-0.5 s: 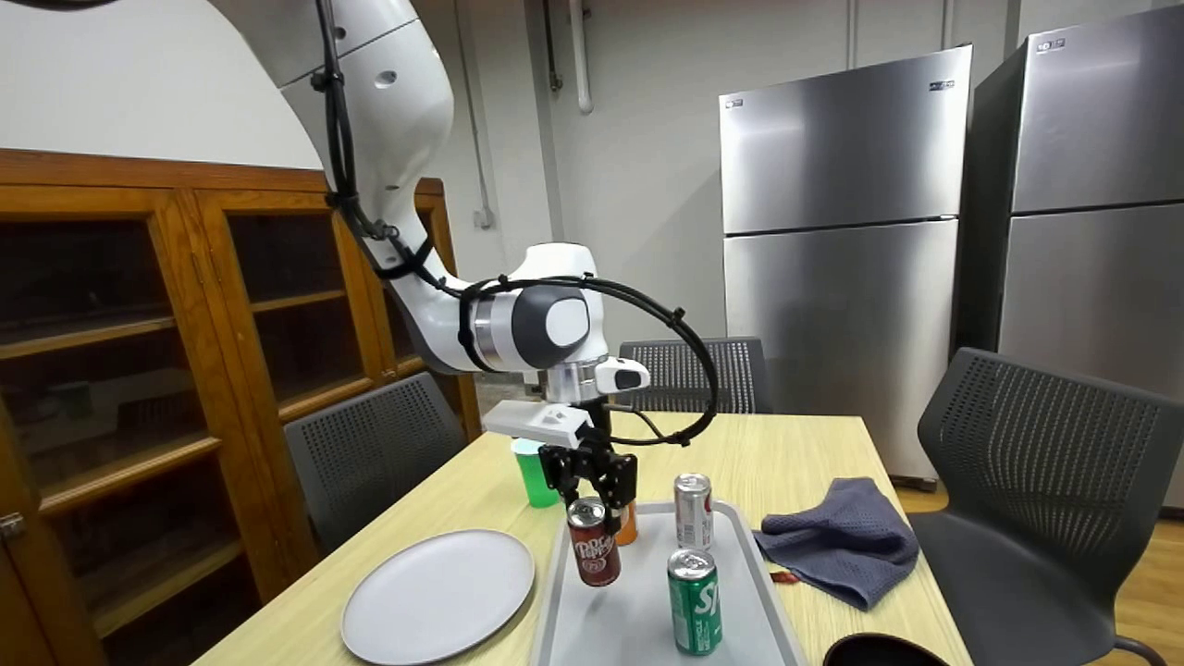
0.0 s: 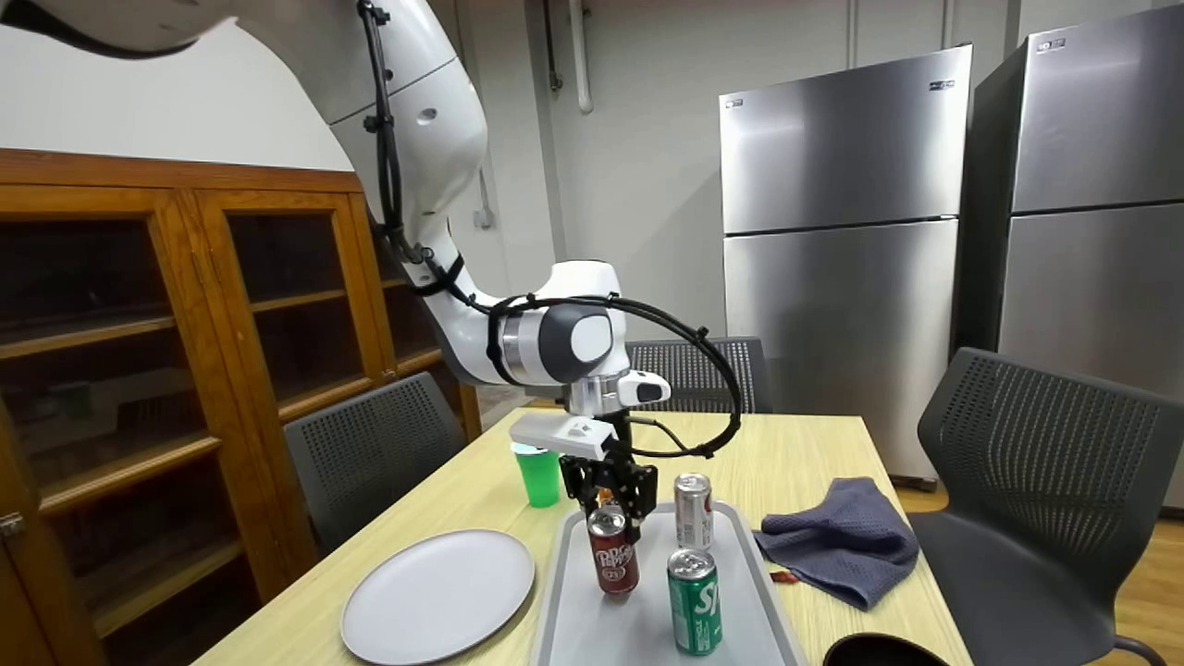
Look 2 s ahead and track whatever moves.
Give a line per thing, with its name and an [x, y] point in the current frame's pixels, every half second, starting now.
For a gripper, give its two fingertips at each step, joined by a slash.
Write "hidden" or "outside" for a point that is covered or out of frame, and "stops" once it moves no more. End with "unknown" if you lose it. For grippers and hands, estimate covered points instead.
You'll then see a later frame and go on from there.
gripper: [633, 540]/[596, 530] [637, 543]/[600, 533] [641, 512]/[587, 502] [619, 454]/[565, 448] [602, 449]/[548, 444]

